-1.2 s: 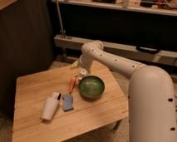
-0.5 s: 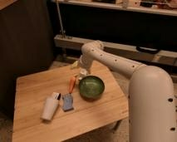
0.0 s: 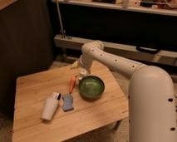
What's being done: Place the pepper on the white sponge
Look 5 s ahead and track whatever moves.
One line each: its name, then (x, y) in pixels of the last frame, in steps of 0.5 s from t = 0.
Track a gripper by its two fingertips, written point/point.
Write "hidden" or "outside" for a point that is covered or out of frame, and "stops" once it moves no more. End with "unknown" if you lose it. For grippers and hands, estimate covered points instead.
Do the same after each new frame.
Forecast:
orange toy carrot: (72, 84) (72, 84) (72, 84) (72, 84) (72, 84) (72, 84) (72, 84) (69, 85) (70, 85) (69, 85) (69, 95)
robot's right gripper: (87, 74)/(71, 70) (87, 74)/(71, 70) (85, 72)/(68, 70) (80, 74)/(64, 74) (77, 79)/(61, 78) (76, 83)/(60, 82) (74, 85)/(60, 84) (71, 85)/(64, 85) (72, 84)/(64, 84) (71, 86)/(63, 85) (71, 96)/(63, 96)

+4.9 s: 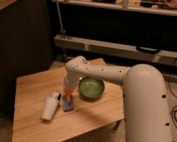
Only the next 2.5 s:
orange toy carrot: (68, 94) (70, 99) (69, 102) (68, 105) (66, 106) (69, 109)
robot's right gripper: (71, 95)/(63, 95) (70, 98)/(67, 98) (67, 101)/(64, 101) (68, 103)/(60, 104) (73, 104)/(55, 106) (72, 103)/(55, 105)

